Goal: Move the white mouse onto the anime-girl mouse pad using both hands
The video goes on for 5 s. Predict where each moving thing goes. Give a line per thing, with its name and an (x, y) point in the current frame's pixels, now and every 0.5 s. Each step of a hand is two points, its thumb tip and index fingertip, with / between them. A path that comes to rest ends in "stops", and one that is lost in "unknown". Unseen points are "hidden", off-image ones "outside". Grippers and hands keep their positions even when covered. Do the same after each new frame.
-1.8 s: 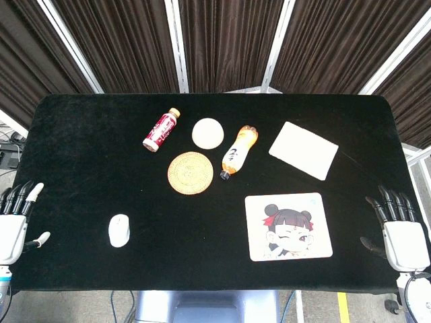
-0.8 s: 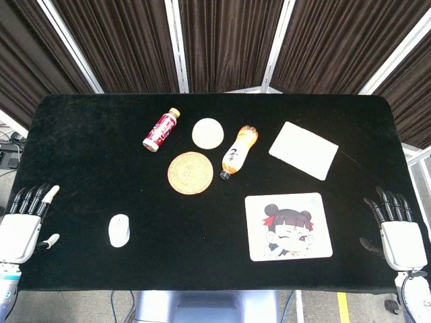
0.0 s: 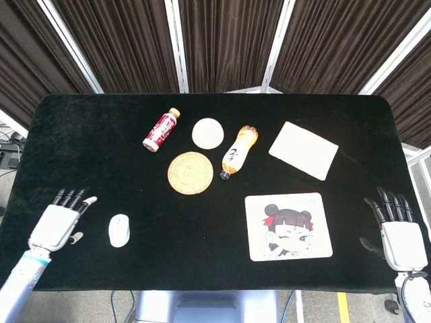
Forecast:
white computer mouse: (119, 230) (119, 230) (120, 230) (123, 230) (129, 226) (149, 215) (183, 210) (209, 210) (222, 211) stops
left robot hand: (82, 234)/(96, 198) (97, 237)/(115, 204) (108, 236)/(129, 210) (114, 234)/(134, 216) (120, 230)/(139, 216) (140, 219)/(160, 206) (174, 215)/(195, 203) (200, 215)/(223, 205) (211, 217)/(238, 200) (175, 214)/(200, 182) (101, 221)/(112, 177)
right robot hand: (361, 239)/(366, 199) (363, 238)/(369, 198) (365, 237)/(372, 197) (366, 238)/(374, 198) (367, 238)/(375, 198) (370, 236)/(378, 196) (376, 233)/(388, 193) (380, 231)/(393, 192) (381, 232)/(393, 192) (377, 233)/(388, 194) (369, 233)/(378, 192)

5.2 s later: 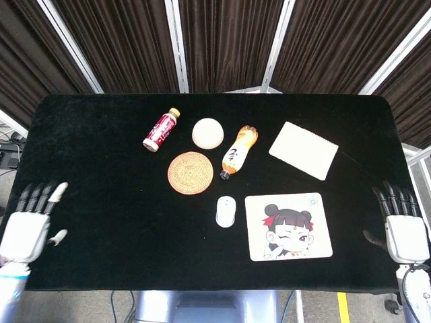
white computer mouse: (226, 211) (226, 211) (226, 211) (226, 211) (225, 211) (222, 208) (220, 205) (220, 203) (221, 203) (222, 202) (220, 208)
left robot hand: (65, 231)/(66, 184) (37, 247)/(28, 200) (35, 246)/(24, 199) (31, 243)/(15, 196) (32, 243)/(17, 196) (33, 244)/(17, 196) (33, 244)/(17, 197) (34, 245)/(19, 197) (37, 246)/(22, 198) stops
right robot hand: (364, 231)/(374, 188) (326, 219)/(319, 180) (266, 210)/(250, 185) (236, 214)/(219, 193) (232, 215)/(212, 195) (230, 213)/(208, 198) (228, 209)/(208, 200) (228, 208)/(210, 200) (230, 207)/(213, 197) (230, 206)/(212, 195) (229, 211)/(209, 201)

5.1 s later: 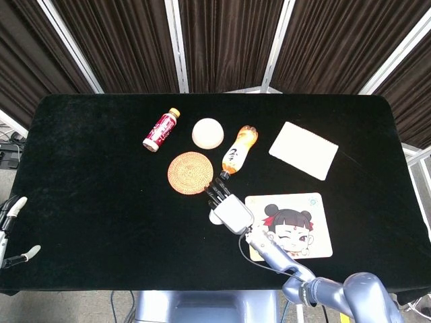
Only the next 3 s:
white computer mouse: (220, 209) (235, 208) (255, 208) (275, 212) (283, 218) (286, 221) (286, 221)
left robot hand: (39, 246)/(26, 198) (41, 247)/(27, 199) (42, 247)/(30, 199) (44, 248)/(32, 200) stops
right robot hand: (228, 213)/(209, 202) (244, 211)/(224, 200) (263, 212)/(243, 202) (282, 216)/(260, 209) (292, 220)/(269, 211) (297, 221)/(272, 208) (300, 221)/(271, 200)

